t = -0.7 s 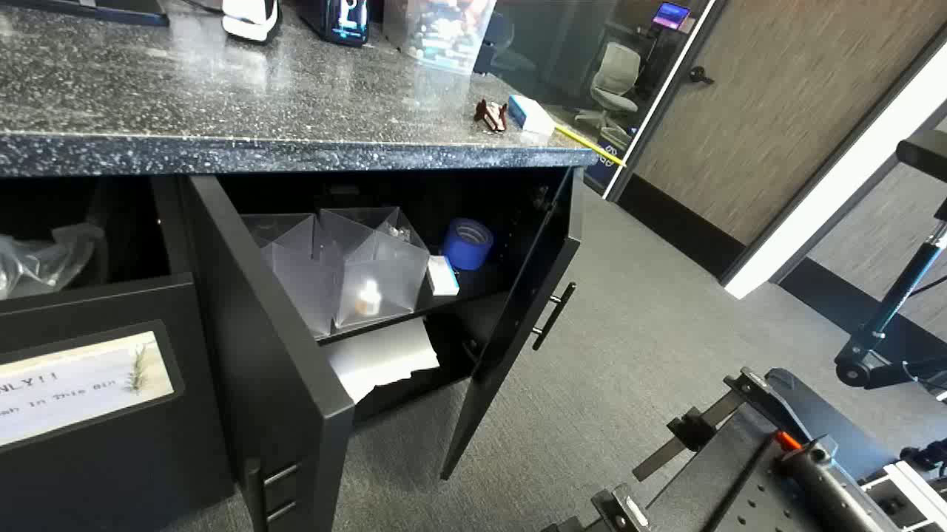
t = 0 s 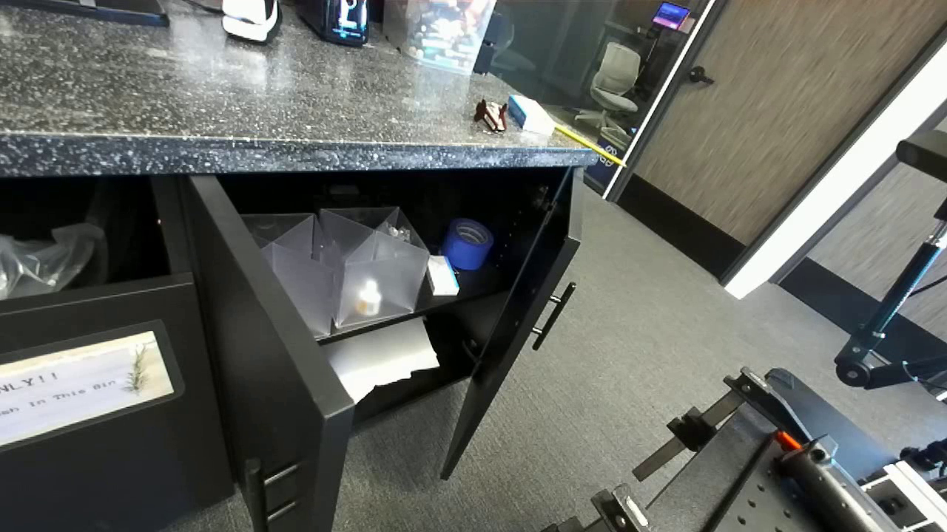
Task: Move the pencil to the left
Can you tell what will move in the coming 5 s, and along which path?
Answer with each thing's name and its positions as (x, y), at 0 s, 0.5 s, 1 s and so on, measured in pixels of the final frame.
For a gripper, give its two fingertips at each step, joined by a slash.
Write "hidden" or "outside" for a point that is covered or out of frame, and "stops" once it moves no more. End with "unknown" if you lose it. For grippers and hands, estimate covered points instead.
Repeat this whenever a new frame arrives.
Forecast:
yellow pencil: (582, 140) (582, 140) (582, 140) (582, 140) (582, 140) (582, 140) (582, 140) (584, 126) (528, 82) (428, 73) (403, 93)
black two-finger gripper: outside outside outside (714, 86)/(748, 90) (650, 130)/(683, 130) (616, 145)/(643, 144) (605, 160)/(619, 156) (601, 157)/(607, 151) (548, 117)/(554, 112) (458, 113)/(464, 109) (435, 135)/(442, 130)

